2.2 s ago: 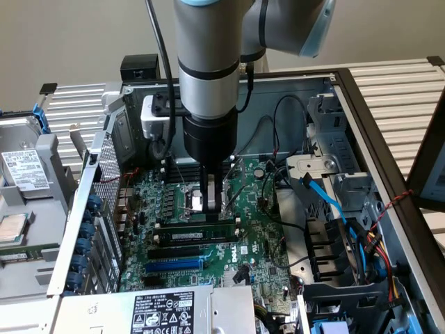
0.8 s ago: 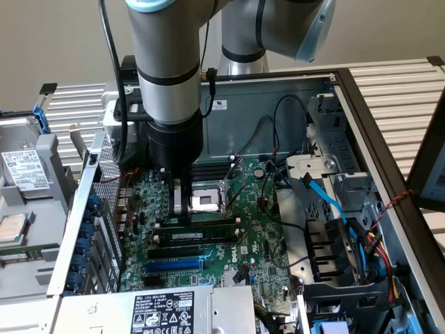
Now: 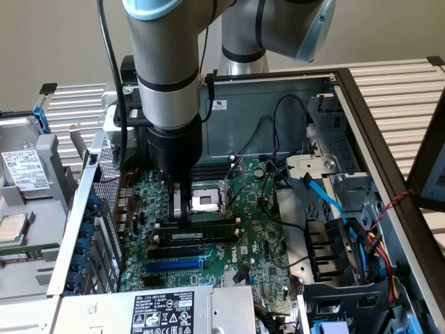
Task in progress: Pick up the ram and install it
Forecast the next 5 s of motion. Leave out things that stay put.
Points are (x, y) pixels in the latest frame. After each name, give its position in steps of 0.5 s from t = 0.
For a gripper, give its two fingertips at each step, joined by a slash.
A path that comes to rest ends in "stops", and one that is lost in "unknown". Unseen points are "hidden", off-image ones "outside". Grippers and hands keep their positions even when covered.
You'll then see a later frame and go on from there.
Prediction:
black two-finger gripper: (184, 228)/(184, 225) (184, 227)/(184, 225) (185, 227)/(185, 224) (185, 227)/(185, 224) (185, 227)/(185, 224) (187, 222)/(187, 220) (189, 220)/(189, 217) (191, 219)/(191, 216) (193, 218)/(193, 216) (196, 218)/(196, 215) (200, 218)/(200, 215)

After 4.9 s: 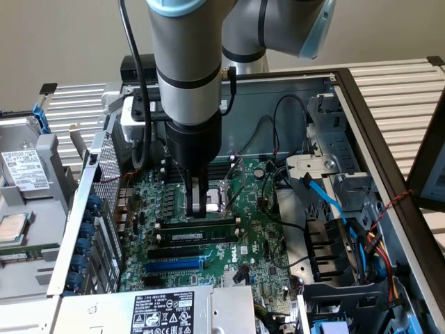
black two-finger gripper: (200, 218)/(200, 215) (201, 218)/(201, 215) (202, 218)/(203, 215) (203, 218)/(204, 215) stops

